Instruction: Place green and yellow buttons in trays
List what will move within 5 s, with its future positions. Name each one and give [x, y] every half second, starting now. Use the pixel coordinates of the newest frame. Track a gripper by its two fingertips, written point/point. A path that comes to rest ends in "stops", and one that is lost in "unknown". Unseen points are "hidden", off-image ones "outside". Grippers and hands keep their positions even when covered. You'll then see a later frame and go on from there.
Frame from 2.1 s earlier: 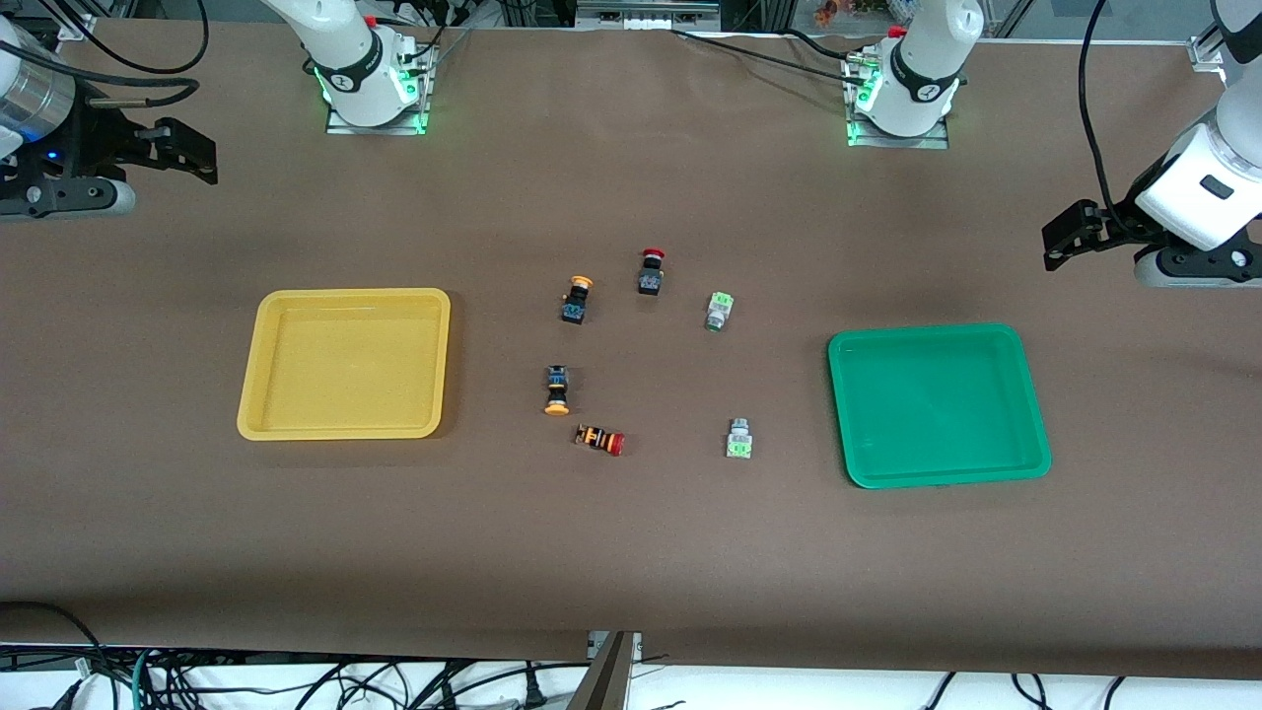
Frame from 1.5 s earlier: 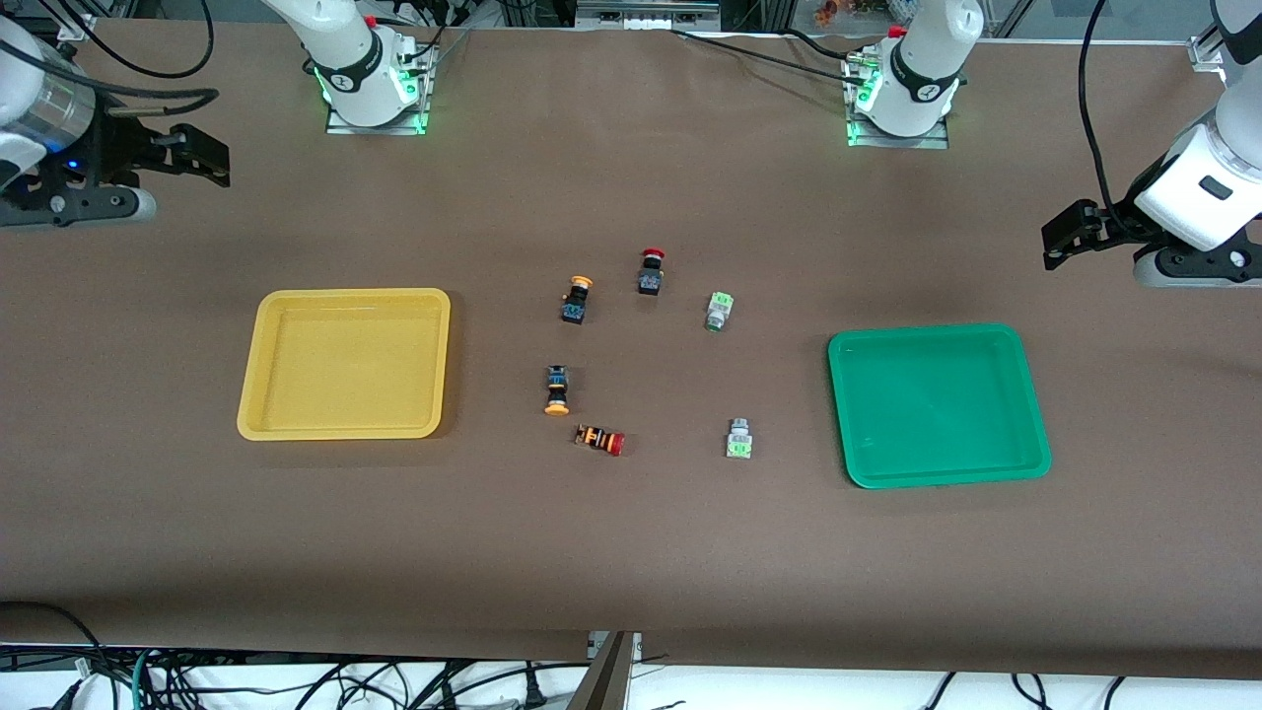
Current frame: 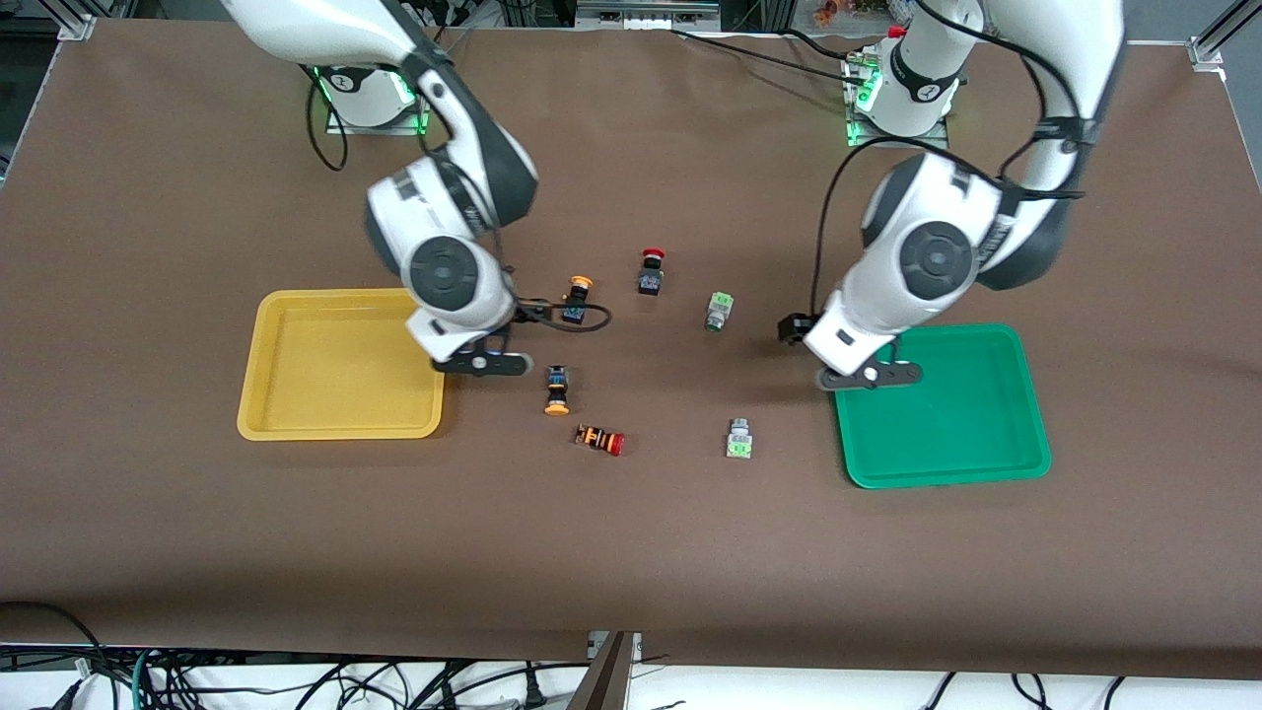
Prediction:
yellow-capped black button: [576, 300] [576, 300] hidden hidden [424, 345] [346, 353] [325, 349] hidden [325, 349] stops
green and white button: [720, 310] [720, 310] hidden hidden hidden hidden hidden hidden hidden hidden [907, 394]
robot's left gripper: [792, 339]/[850, 336] [729, 319]/[782, 313] [702, 316]/[752, 311] [696, 311]/[743, 309] [711, 316]/[733, 315] [799, 353]/[824, 354] [906, 388]/[930, 395] [882, 396]/[935, 410] [819, 427]/[876, 419] [765, 465]/[817, 453] [713, 439]/[765, 433]
robot's right gripper: [475, 315]/[532, 319] [539, 314]/[588, 320] [556, 307]/[589, 310] [546, 321]/[568, 323] [395, 364]/[418, 362] [323, 359]/[346, 358] [312, 357]/[337, 356] [335, 377]/[388, 367] [448, 380]/[501, 372] [511, 384]/[562, 378] [530, 392]/[580, 388]

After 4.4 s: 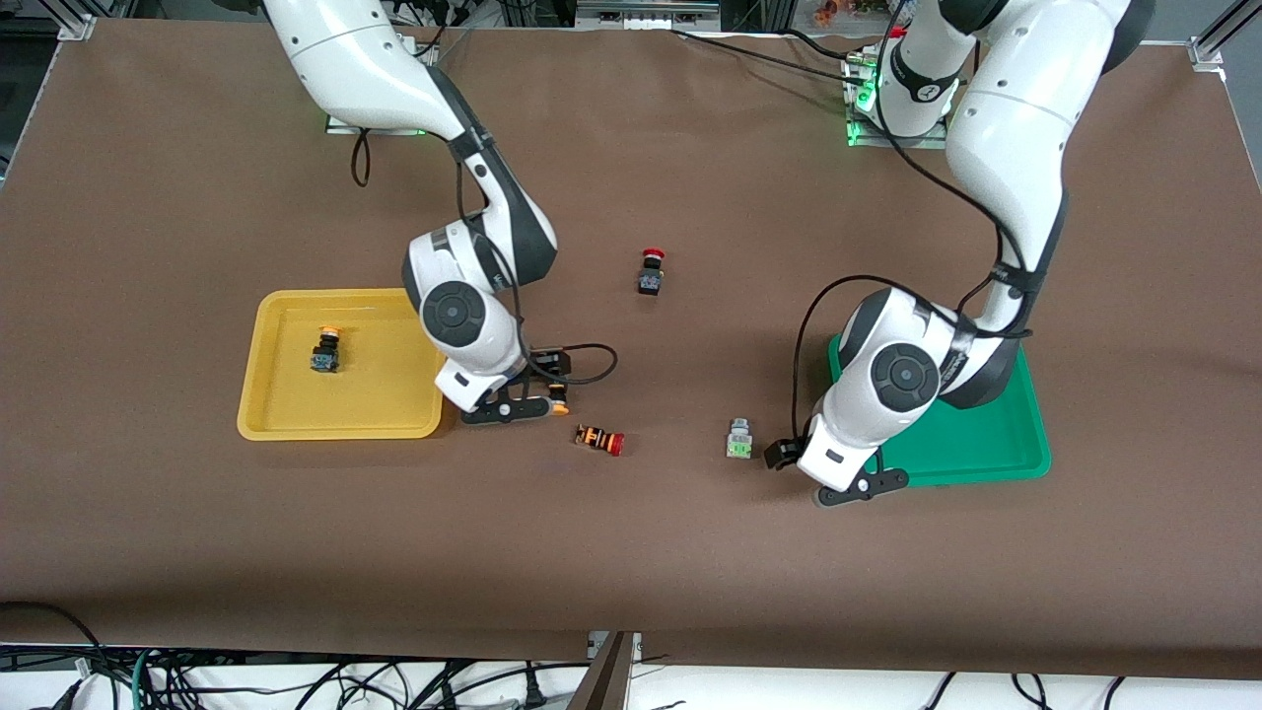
yellow-capped black button: [556, 391] hidden hidden hidden [410, 368] [387, 345] stops
green and white button: [739, 438] [739, 438] hidden hidden hidden hidden hidden [954, 426] stops
robot's left gripper: [777, 463]/[829, 450] [719, 444]/[772, 437] [719, 442]/[767, 439] [732, 446]/[754, 444] [850, 439]/[877, 440] [942, 428]/[967, 434] [938, 425]/[982, 436] [979, 396]/[1048, 412] [1039, 297]/[1124, 311] [1065, 263]/[1152, 271] [1061, 258]/[1146, 265]
robot's right gripper: [500, 381]/[553, 376] [526, 390]/[577, 386] [545, 398]/[568, 396] [507, 393]/[525, 392] [387, 372]/[405, 370] [375, 349]/[393, 348] [324, 363]/[374, 355] [261, 336]/[322, 326] [169, 250]/[242, 236] [98, 172]/[182, 160] [112, 177]/[195, 164]

